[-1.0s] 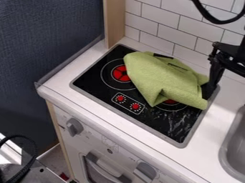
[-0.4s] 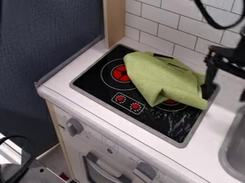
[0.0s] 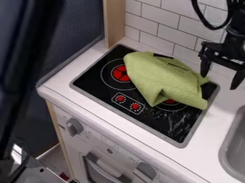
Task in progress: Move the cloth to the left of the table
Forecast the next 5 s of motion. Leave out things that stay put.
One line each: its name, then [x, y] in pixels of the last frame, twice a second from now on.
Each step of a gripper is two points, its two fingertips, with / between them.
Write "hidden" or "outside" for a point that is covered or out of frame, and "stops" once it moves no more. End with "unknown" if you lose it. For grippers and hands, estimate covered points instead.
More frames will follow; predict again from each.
green cloth: [165, 79] [165, 79] [165, 79] [165, 79] [163, 78] [157, 76] [152, 75] [132, 76] [118, 82] [116, 83] [116, 83]
black robot gripper: [203, 77]/[232, 89] [184, 79]/[210, 90] [179, 80]/[201, 89] [181, 82]/[192, 86] [171, 78]/[175, 79] [140, 63]/[145, 64] [110, 48]/[114, 48] [67, 62]/[74, 60] [50, 79]/[64, 74] [42, 67]/[72, 58] [91, 50]/[123, 47]

